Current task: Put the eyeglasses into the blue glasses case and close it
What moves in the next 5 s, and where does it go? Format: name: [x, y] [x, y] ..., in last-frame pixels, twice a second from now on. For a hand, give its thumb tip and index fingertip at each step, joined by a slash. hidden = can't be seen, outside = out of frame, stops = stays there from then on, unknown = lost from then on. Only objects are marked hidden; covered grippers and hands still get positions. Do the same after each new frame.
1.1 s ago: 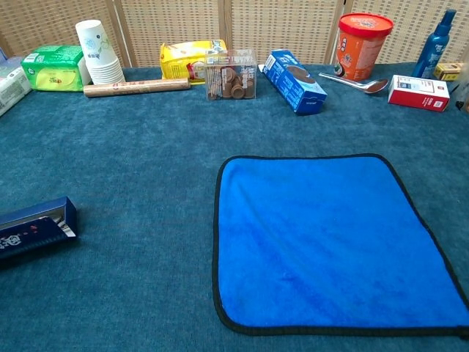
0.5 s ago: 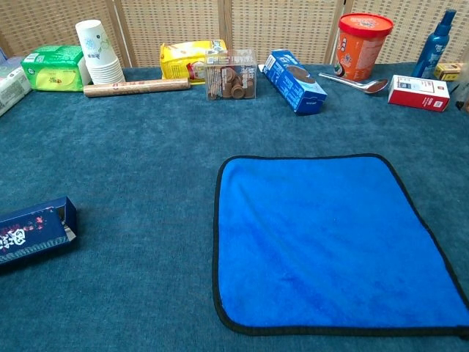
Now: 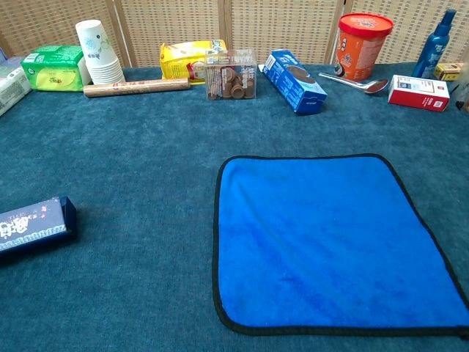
dark blue floral glasses case: [22, 231] [22, 231] [22, 231] [22, 231] [22, 231] [22, 231] [22, 231] [22, 231] [23, 232] [30, 222] [56, 190]
five-fingered robot hand: outside outside outside outside outside outside outside outside [2, 249]/[12, 213] [12, 237]/[22, 202] [45, 201]/[59, 167]

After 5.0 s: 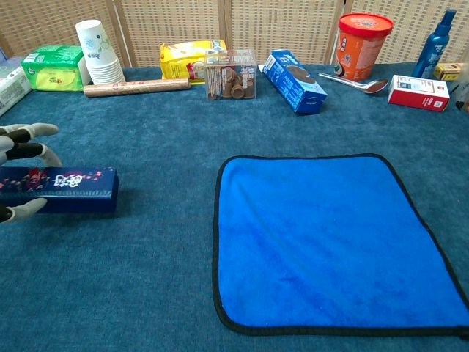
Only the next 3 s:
dark blue floral glasses case: [56, 190] [93, 171] [130, 170] [133, 169] stops
five-fingered robot hand: [45, 201]/[59, 167] [87, 180]/[105, 150] [122, 178]/[137, 150] [98, 171]/[118, 120] [26, 174]/[48, 106] outside outside

